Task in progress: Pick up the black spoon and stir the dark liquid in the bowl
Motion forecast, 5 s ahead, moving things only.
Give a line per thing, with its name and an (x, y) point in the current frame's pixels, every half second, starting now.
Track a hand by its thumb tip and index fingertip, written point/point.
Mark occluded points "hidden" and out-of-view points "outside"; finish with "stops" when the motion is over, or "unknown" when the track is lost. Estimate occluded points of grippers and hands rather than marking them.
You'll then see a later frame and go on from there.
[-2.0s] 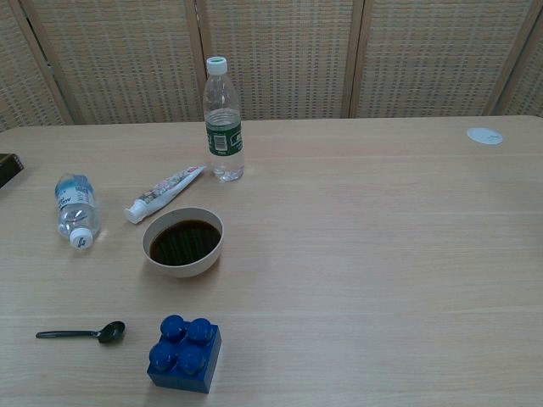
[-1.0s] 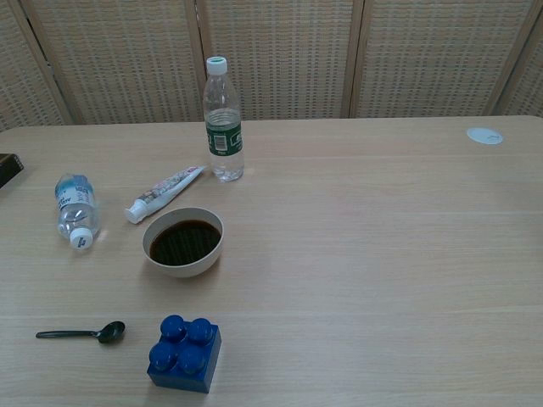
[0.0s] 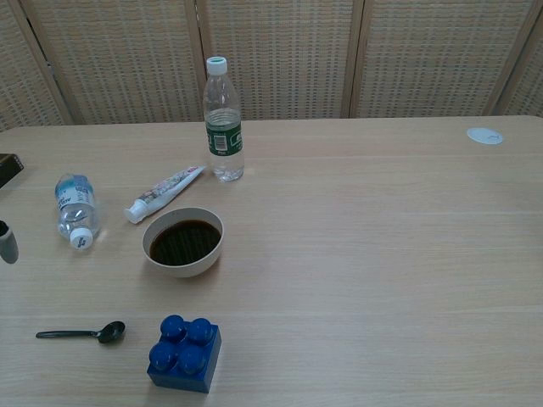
black spoon: (87, 332) (87, 332) (87, 332) (87, 332) (87, 332) (86, 338) (82, 339) (75, 317) (79, 252) (116, 192) (160, 215)
robot hand: (0, 297)/(12, 261) (19, 326)/(45, 297) (38, 332)/(55, 313) (45, 338)/(58, 321) (53, 340)/(63, 327) (56, 338)/(62, 330) (53, 336)/(56, 332) (45, 312)/(50, 308) (51, 239)/(56, 235) (96, 167)/(102, 164) (152, 183)/(159, 181)

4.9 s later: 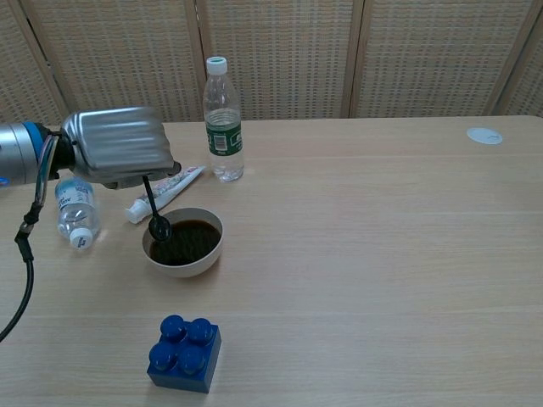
black spoon: (154, 211) (182, 229) (201, 232) (199, 229) (199, 234) (208, 223) (199, 229) (202, 229) (184, 229) (190, 232) (193, 224)
robot hand: (146, 179)/(153, 177) (176, 196)/(183, 194) (197, 200)/(204, 198) (192, 197)/(199, 195) (195, 203)/(202, 201) (202, 191)/(209, 189) (193, 198)/(200, 197) (197, 197)/(204, 195) (174, 197)/(181, 194) (181, 200)/(187, 198) (182, 191)/(189, 189)

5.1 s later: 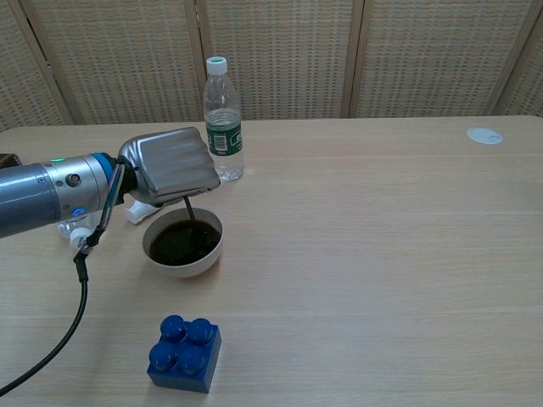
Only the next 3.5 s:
black spoon: (193, 222) (183, 232) (190, 235) (190, 230) (184, 236) stops
robot hand: (182, 189)/(188, 187) (173, 201)/(180, 198) (182, 202)/(189, 200) (179, 198)/(186, 195) (176, 201)/(186, 198) (167, 197)/(192, 190) (107, 153)/(155, 112) outside

